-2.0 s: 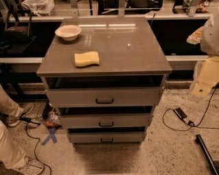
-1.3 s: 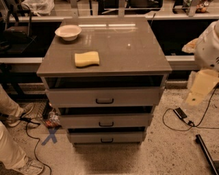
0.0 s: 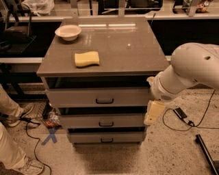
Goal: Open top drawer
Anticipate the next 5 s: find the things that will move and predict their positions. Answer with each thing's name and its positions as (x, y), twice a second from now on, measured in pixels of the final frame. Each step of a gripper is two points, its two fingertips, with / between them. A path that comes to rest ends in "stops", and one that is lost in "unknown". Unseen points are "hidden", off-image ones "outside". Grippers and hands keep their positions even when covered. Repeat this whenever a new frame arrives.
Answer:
robot gripper with yellow fingers: (147, 124)/(147, 80) (145, 124)/(145, 81) (141, 122)/(140, 82) (137, 120)/(134, 82) (133, 118)/(128, 82) (129, 115)/(125, 84) (127, 109)/(125, 87) (125, 103)/(125, 93) (125, 104)/(125, 95) (125, 104)/(125, 95) (126, 107)/(125, 94)

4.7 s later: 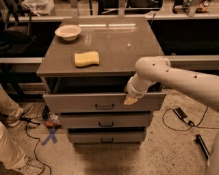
gray drawer with black handle: (105, 95) (104, 96) (104, 96) (104, 96) (104, 96) (104, 96) (104, 100) stops
robot gripper with yellow fingers: (125, 104)/(125, 95) (127, 108)/(125, 93) (128, 113)/(125, 88) (129, 117)/(125, 84) (131, 120)/(127, 86) (130, 115)/(129, 94) (131, 115)/(130, 102) (132, 116)/(131, 107) stops

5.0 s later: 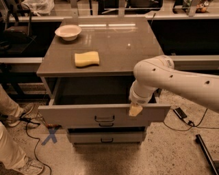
gray drawer with black handle: (104, 102) (104, 101) (104, 101) (104, 101) (104, 102) (104, 107) (104, 110) stops
robot gripper with yellow fingers: (131, 115)/(130, 107) (133, 123)/(131, 97) (136, 127)/(133, 94) (138, 128)/(136, 97) (140, 125)/(139, 107) (143, 128)/(142, 117) (145, 131)/(144, 122) (147, 134)/(146, 125) (147, 135)/(146, 126) (147, 135)/(146, 126) (151, 138)/(151, 118)

